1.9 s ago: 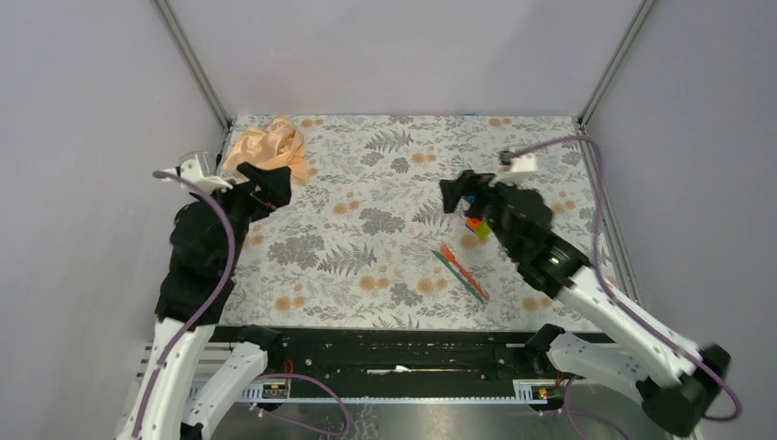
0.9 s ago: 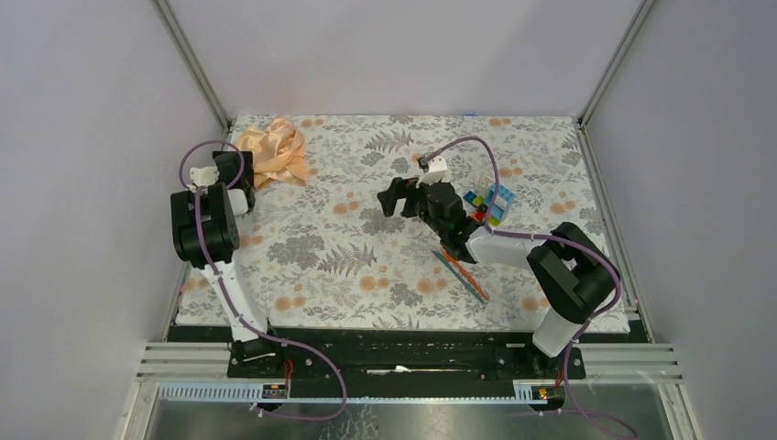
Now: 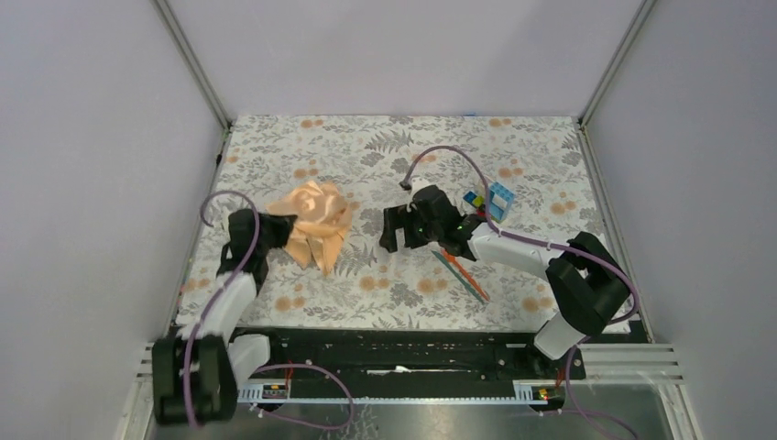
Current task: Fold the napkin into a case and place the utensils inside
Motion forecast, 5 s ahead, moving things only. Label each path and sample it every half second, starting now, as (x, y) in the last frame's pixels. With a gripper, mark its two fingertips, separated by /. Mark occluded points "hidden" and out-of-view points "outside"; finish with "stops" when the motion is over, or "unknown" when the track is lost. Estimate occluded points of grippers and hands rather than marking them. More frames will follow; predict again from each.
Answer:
peach satin napkin: (313, 221) (329, 246) (345, 271) (347, 272) (351, 277) (371, 261) (389, 256) (391, 255) (388, 260) (382, 258) (378, 257)
robot's left gripper: (293, 215)/(293, 215) (306, 252)/(321, 227) (255, 255)/(276, 229) (231, 259)/(254, 231) (220, 265)/(242, 236) (303, 255)/(328, 235) (336, 265)/(356, 250) (362, 278)/(372, 269) (358, 276)/(358, 276) (349, 293)/(353, 289) (330, 290)/(351, 273)
robot's right gripper: (381, 243)/(408, 235) (366, 297)/(388, 276) (309, 267)/(325, 251) (307, 269)/(325, 249) (323, 260)/(324, 259) (362, 214)/(362, 214) (379, 227)/(379, 227) (381, 222)/(381, 222) (383, 235)/(383, 235) (356, 237)/(371, 231) (351, 225)/(369, 217)

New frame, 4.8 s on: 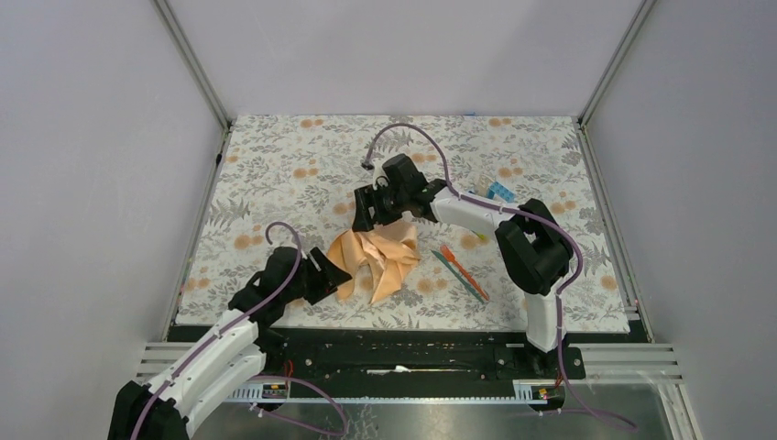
peach satin napkin: (378, 256) (378, 257) (378, 256) (368, 235) (366, 220) (373, 224) (373, 224) (372, 224) (381, 225) (393, 226) (393, 226)
robot's left gripper: (336, 287)/(350, 276) (338, 285)/(361, 270) (346, 273)/(367, 261) (319, 259)/(319, 259) (310, 249)/(310, 249) (336, 281)/(336, 281) (340, 280)/(340, 280) (342, 282)/(342, 282) (356, 274)/(358, 274) (342, 278)/(369, 273) (331, 288)/(354, 282)
robot's right gripper: (354, 229)/(372, 222) (361, 232)/(383, 225) (367, 252)/(387, 238) (393, 216)/(394, 215) (403, 134)/(414, 132) (392, 226)/(420, 222) (393, 250)/(413, 248) (400, 249)/(405, 249) (422, 217)/(422, 217) (436, 214)/(436, 214) (435, 214)/(435, 214)

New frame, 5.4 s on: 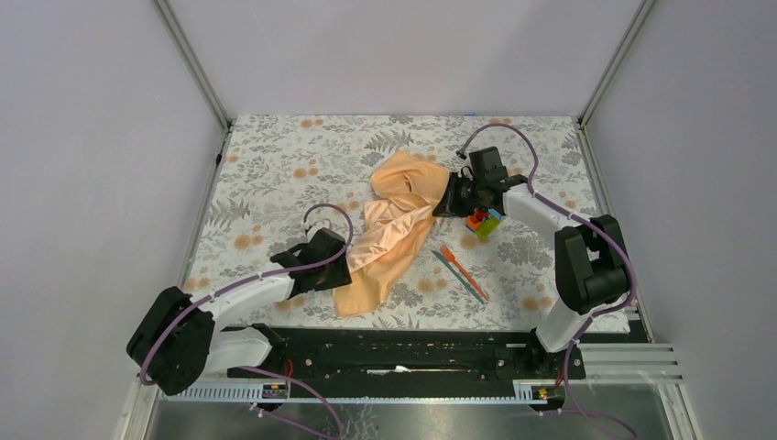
peach satin napkin: (393, 226) (369, 205) (347, 185) (339, 208) (343, 249) (347, 265) (349, 267) (345, 249) (339, 222) stops
robot's left gripper: (334, 281)/(349, 278) (305, 223)/(305, 223) (223, 132)/(223, 132) (334, 252)/(334, 252) (395, 314)/(395, 314) (363, 267)/(389, 264) (314, 251)/(336, 233) (309, 234)/(323, 208) (292, 198)/(308, 174) (314, 190)/(335, 171) (325, 224)/(347, 208)
robot's right gripper: (434, 214)/(434, 214) (403, 170)/(403, 170) (356, 83)/(356, 83) (399, 198)/(399, 198) (426, 237)/(426, 237) (431, 235)/(433, 235) (393, 198)/(417, 195) (369, 190)/(388, 191) (347, 163)/(367, 163) (371, 143)/(393, 143) (372, 150)/(390, 151)

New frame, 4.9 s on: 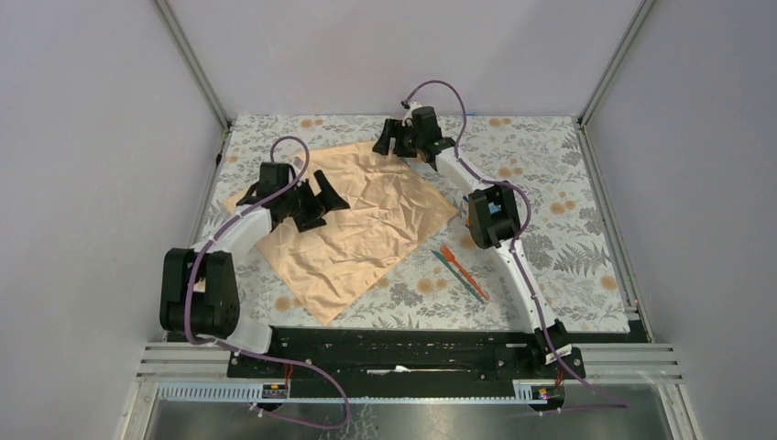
peach satin napkin: (339, 222) (339, 222) (331, 239) (325, 253) (325, 255) (325, 255) (325, 255) (326, 255) (327, 255) (327, 254) (333, 239)
robot's left gripper: (325, 221)/(347, 206) (324, 235)/(346, 219) (290, 237)/(305, 212) (290, 247)/(306, 225) (317, 259)/(339, 249) (323, 261)/(341, 254) (326, 258)/(331, 257) (327, 249)/(327, 249) (316, 230)/(316, 230) (308, 214)/(308, 214) (316, 141)/(316, 141)
robot's right gripper: (373, 150)/(392, 151) (373, 150)/(374, 150) (339, 187)/(339, 187) (349, 258)/(362, 247) (379, 225)/(406, 223) (397, 221)/(423, 224) (395, 222)/(416, 227) (393, 222)/(404, 226) (386, 213)/(400, 221) (401, 227)/(401, 227) (426, 212)/(426, 212)

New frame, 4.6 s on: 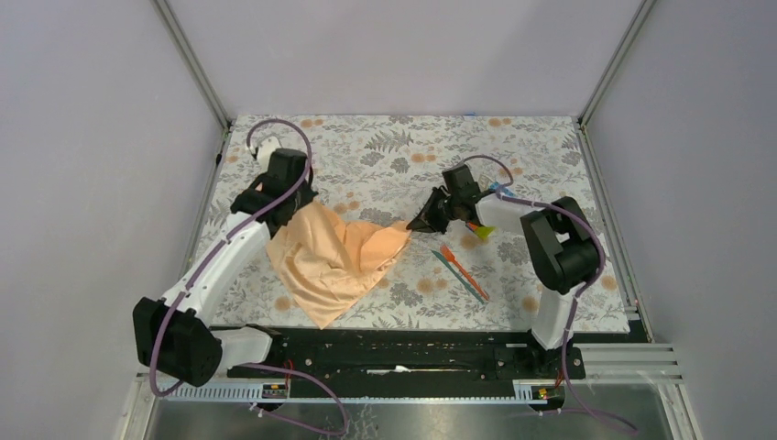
peach satin napkin: (328, 252) (335, 234) (344, 220) (352, 209) (353, 203) (352, 202) (352, 202) (341, 209) (329, 216) stops
robot's left gripper: (304, 192)/(304, 192) (324, 131)/(324, 131) (341, 105)/(341, 105) (338, 106)/(338, 106) (306, 110)/(328, 96) (296, 179)/(320, 161) (276, 212)/(297, 192) (268, 220)/(286, 197) (257, 247)/(275, 221) (262, 251)/(282, 225) (260, 246)/(283, 223)
robot's right gripper: (409, 227)/(409, 227) (432, 208)/(432, 208) (440, 198)/(440, 198) (445, 177)/(445, 177) (426, 157)/(452, 170) (365, 229)/(389, 226) (353, 259)/(374, 253) (360, 271)/(380, 264) (366, 280)/(388, 273) (364, 285)/(388, 278) (363, 291)/(384, 270)

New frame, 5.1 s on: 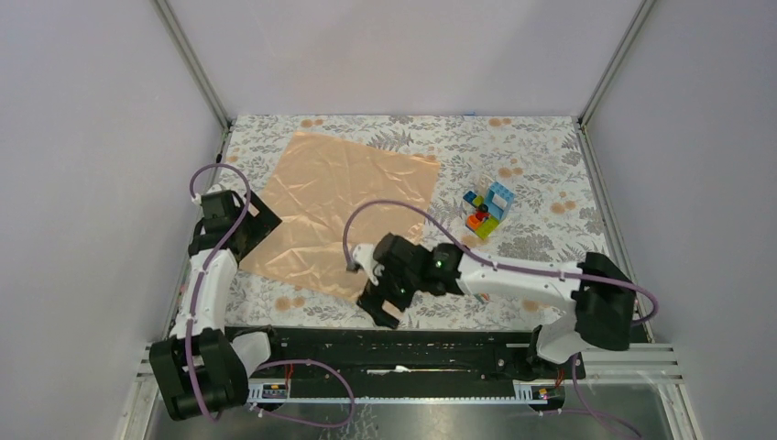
robot's left gripper: (254, 243)/(278, 220) (248, 235)/(274, 213) (248, 235)/(275, 213) (248, 235)/(274, 213) (246, 257)/(269, 230) (220, 275)/(237, 247) (206, 274)/(218, 251) (217, 277)/(230, 258) (224, 271)/(235, 255) (228, 270)/(237, 255) (229, 263)/(230, 261)
robot's right gripper: (378, 321)/(390, 289) (391, 317)/(395, 296) (392, 312)/(396, 295) (393, 299)/(395, 294) (386, 292)/(386, 292) (390, 285)/(390, 285) (395, 281)/(395, 281) (394, 279)/(394, 279) stops

